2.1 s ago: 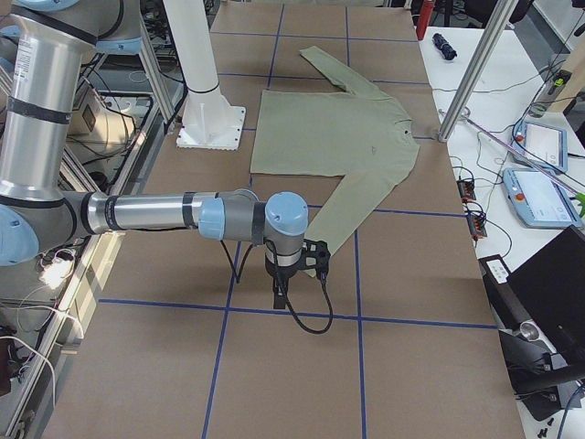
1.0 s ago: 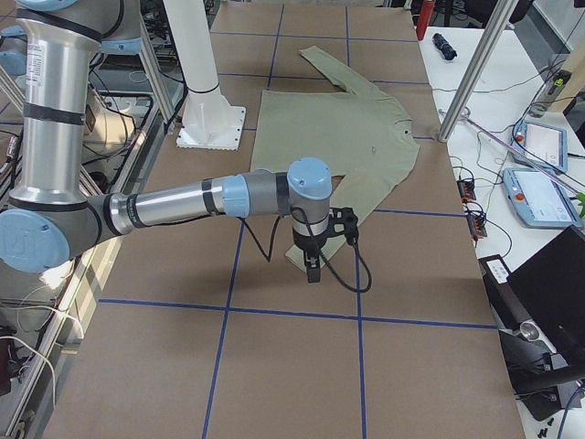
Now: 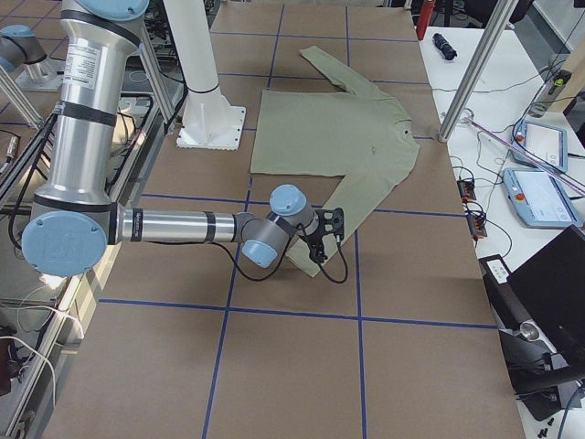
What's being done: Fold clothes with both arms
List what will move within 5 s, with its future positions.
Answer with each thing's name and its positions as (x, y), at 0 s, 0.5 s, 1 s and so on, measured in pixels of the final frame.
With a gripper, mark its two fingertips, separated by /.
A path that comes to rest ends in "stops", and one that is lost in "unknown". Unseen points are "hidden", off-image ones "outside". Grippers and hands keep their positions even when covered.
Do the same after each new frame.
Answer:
robot's right gripper: (325, 235)/(324, 259) (320, 253)/(319, 272) (316, 258)/(315, 276) (314, 261)/(313, 278) (314, 264)/(313, 278) (313, 264)/(312, 278) (313, 266)/(313, 277) (320, 259)/(320, 260) (325, 218)/(325, 218) (346, 146)/(346, 147) (362, 94)/(362, 94)

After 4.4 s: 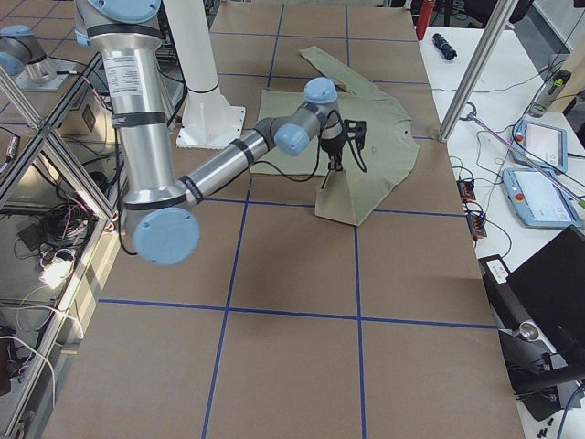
olive green long-sleeved shirt: (339, 140) (338, 135) (337, 131) stops
robot's left gripper: outside outside outside outside outside outside (327, 22)/(317, 30) (312, 40)/(302, 49) (308, 46)/(298, 55) (305, 51)/(301, 55) (306, 51)/(306, 51)
robot's right gripper: (344, 155)/(344, 156) (360, 99)/(360, 99) (358, 76)/(358, 76) (352, 67)/(351, 68) (356, 52)/(353, 64) (369, 53)/(366, 66) (376, 93)/(378, 108) (364, 129)/(371, 148) (362, 131)/(369, 150) stops

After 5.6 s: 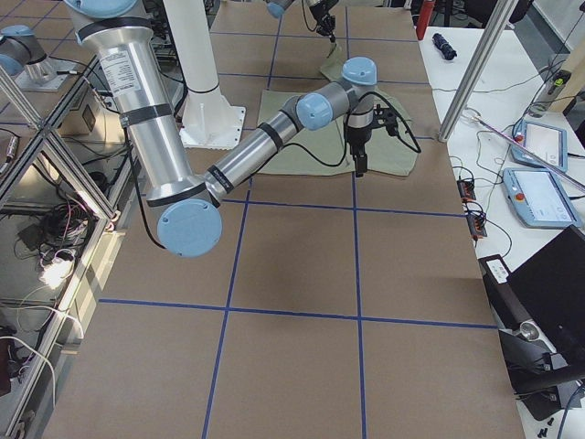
robot's left gripper: (331, 43)/(331, 43) (363, 48)/(363, 48) (366, 85)/(366, 85) (344, 121)/(344, 121) (333, 134)/(333, 134) (330, 133)/(321, 137) (339, 114)/(327, 122) (351, 74)/(339, 83) (353, 58)/(339, 66) stops
robot's right gripper: (354, 153)/(359, 174) (350, 173)/(356, 196) (350, 177)/(355, 201) (350, 180)/(355, 204) (350, 182)/(354, 205) (352, 179)/(358, 202) (358, 153)/(364, 174) (352, 131)/(353, 148) (352, 125)/(352, 136) (347, 131)/(347, 138) (341, 137)/(340, 142)

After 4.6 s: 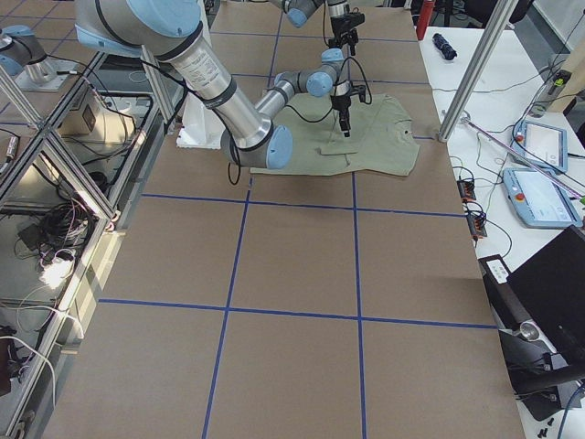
robot's left gripper: (352, 58)/(339, 65) (352, 58)/(339, 65) (352, 58)/(339, 65) (352, 58)/(338, 66) (351, 59)/(339, 66) (351, 59)/(338, 66) (348, 62)/(337, 69) (322, 66)/(314, 72) (288, 79)/(286, 84) (272, 87)/(273, 91) (269, 90)/(269, 95)
robot's right gripper: (346, 132)/(346, 139) (340, 138)/(340, 142) (341, 141)/(340, 143) (347, 146)/(347, 146) (342, 160)/(342, 161) (343, 161)/(343, 162) (339, 140)/(340, 151) (314, 129)/(310, 148) (282, 143)/(275, 163) (276, 149)/(267, 169) (277, 150)/(268, 169)

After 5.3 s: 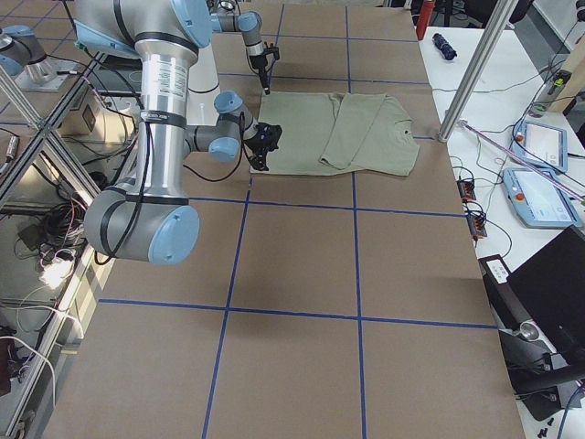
robot's left gripper: (267, 90)/(268, 96) (265, 92)/(265, 97) (265, 93)/(265, 97) (265, 94)/(265, 94) (265, 89)/(265, 89) (265, 84)/(265, 84) stops
robot's right gripper: (277, 150)/(268, 170) (277, 150)/(268, 170) (277, 150)/(268, 170) (276, 152)/(267, 172) (272, 159)/(262, 176) (261, 164)/(251, 179) (258, 158)/(247, 173) (259, 155)/(249, 170) (259, 160)/(250, 173) (260, 164)/(252, 175) (258, 172)/(257, 173)

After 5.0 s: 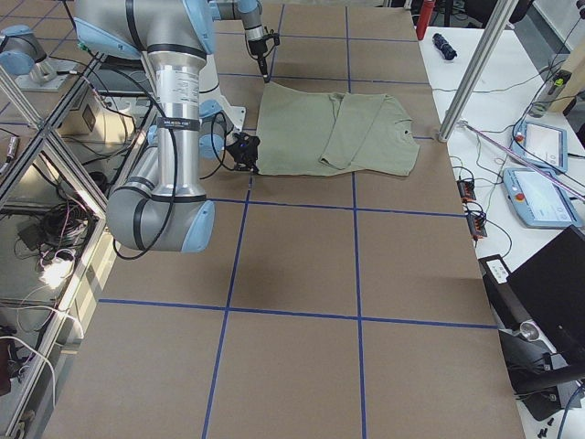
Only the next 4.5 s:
olive green long-sleeved shirt: (333, 134) (318, 129) (311, 128) (323, 134) (335, 140) stops
robot's left gripper: (267, 84)/(267, 84) (265, 73)/(265, 74) (252, 42)/(252, 43) (290, 66)/(290, 66) (332, 54)/(332, 54) (351, 67)/(351, 67) (367, 86)/(367, 86) (367, 90)/(367, 91) (365, 87)/(363, 93) (342, 84)/(337, 92)
robot's right gripper: (258, 172)/(257, 173) (242, 149)/(242, 150) (231, 121)/(231, 122) (259, 120)/(259, 120) (303, 126)/(302, 127) (338, 137)/(338, 137) (370, 154)/(369, 155) (377, 169)/(377, 169) (377, 165)/(374, 173) (370, 156)/(365, 172)

